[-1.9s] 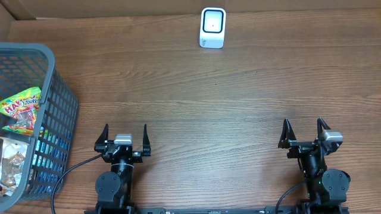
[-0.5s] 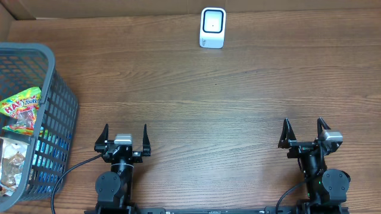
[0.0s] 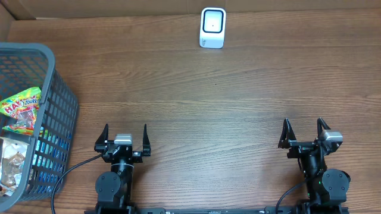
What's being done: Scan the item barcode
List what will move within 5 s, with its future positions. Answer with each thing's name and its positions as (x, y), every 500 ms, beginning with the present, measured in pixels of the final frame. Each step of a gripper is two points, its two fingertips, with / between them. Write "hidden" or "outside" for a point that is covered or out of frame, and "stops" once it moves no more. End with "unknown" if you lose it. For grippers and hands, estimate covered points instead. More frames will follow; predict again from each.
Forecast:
robot's left gripper: (110, 125)/(142, 125) (110, 125)/(142, 125) (110, 125)/(142, 125) (110, 125)/(142, 125) (110, 125)/(142, 125) (106, 116)/(141, 119) (121, 72)/(157, 86) (105, 47)/(148, 66) (122, 35)/(157, 46) (64, 45)/(99, 31) outside/(3, 72)
robot's right gripper: (286, 120)/(317, 119) (286, 120)/(317, 119) (286, 120)/(317, 119) (286, 120)/(317, 119) (286, 120)/(317, 119) (287, 122)/(319, 118) (288, 106)/(321, 100) (284, 62)/(317, 62) (278, 55)/(310, 56) (278, 56)/(310, 56) (277, 59)/(308, 59)

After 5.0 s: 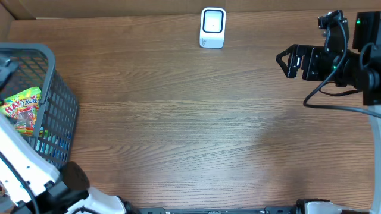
green Haribo candy bag: (21, 111) (21, 111) (21, 111) (22, 111) (23, 111) (25, 111) (28, 103) (35, 59) (94, 43) (139, 78) (184, 114)
robot's left gripper: outside/(3, 72) outside/(3, 85) (4, 116)/(31, 97) outside/(23, 94) (8, 121)/(34, 104) (30, 117)/(31, 116) (23, 110)/(23, 110) outside (115, 39)/(115, 39) (172, 100)/(172, 100) (162, 82)/(182, 80)
robot's right gripper: (277, 59)/(308, 59) (274, 60)/(304, 61) (274, 60)/(304, 61) (273, 60)/(303, 61) (273, 60)/(303, 61) (269, 61)/(298, 60) stops

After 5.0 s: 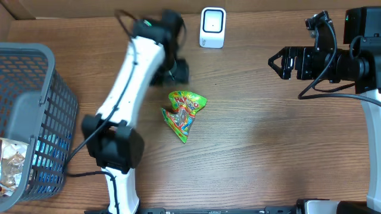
small teal packet: (45, 150) hidden (45, 150) (45, 150) (45, 150) (45, 150) (45, 150) (45, 150) (45, 150) (27, 130) (0, 75)
robot's left gripper: (162, 82)/(182, 80) (67, 58)/(104, 46) outside/(13, 113) (17, 162)/(30, 130) (27, 161)/(38, 131) (33, 161)/(42, 131) outside/(7, 114) (36, 161)/(42, 132) (43, 160)/(47, 139) (35, 134)/(36, 133) outside

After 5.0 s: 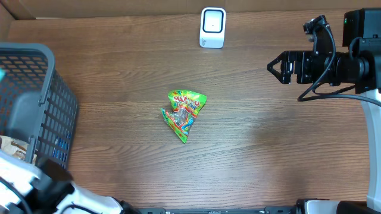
small teal packet: (0, 75) (121, 50) (179, 98) (180, 113) stops
beige snack bag with clear window: (14, 164) (14, 164) (14, 164) (14, 164) (14, 164) hidden (14, 164) (14, 164) (14, 164) (14, 164) (11, 146)
robot's left gripper: outside (115, 53)/(120, 52) (177, 101)/(181, 101) (170, 112)/(196, 116) (154, 78)/(183, 81) (35, 84)/(74, 65) outside/(5, 118) (8, 166)/(21, 135) (19, 178)/(34, 150) (21, 170)/(22, 169) (19, 140)/(19, 139)

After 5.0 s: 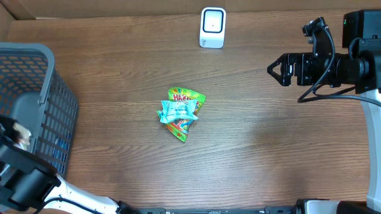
beige snack bag with clear window: (11, 146) (7, 65) (104, 33) (155, 84) (154, 115) (137, 115) stops
robot's left gripper: (19, 140)/(19, 139) (5, 69)/(5, 69) (108, 43)/(108, 43) (161, 94)/(161, 94) (157, 115)/(176, 114) (138, 72)/(162, 69) outside/(22, 102) outside/(4, 122) (32, 161)/(43, 138) (49, 169)/(59, 144) (42, 167)/(51, 146)

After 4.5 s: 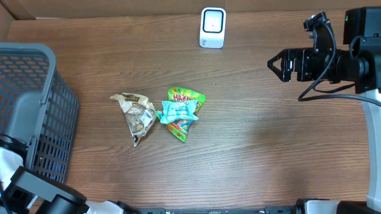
long blue snack packet: (48, 163) (47, 162) (47, 161) (46, 160) (45, 160) (44, 160) (17, 131) (26, 92) (112, 66) (178, 75) (198, 90)
robot's left gripper: (49, 169)/(59, 144) (42, 167)/(51, 146) (39, 158)/(39, 158) (31, 153)/(41, 128) (49, 160)/(65, 137) (49, 153)/(52, 147) (34, 133)/(38, 127) outside/(0, 75) (134, 50)/(140, 50) (213, 85)/(217, 86) (227, 97)/(244, 104)

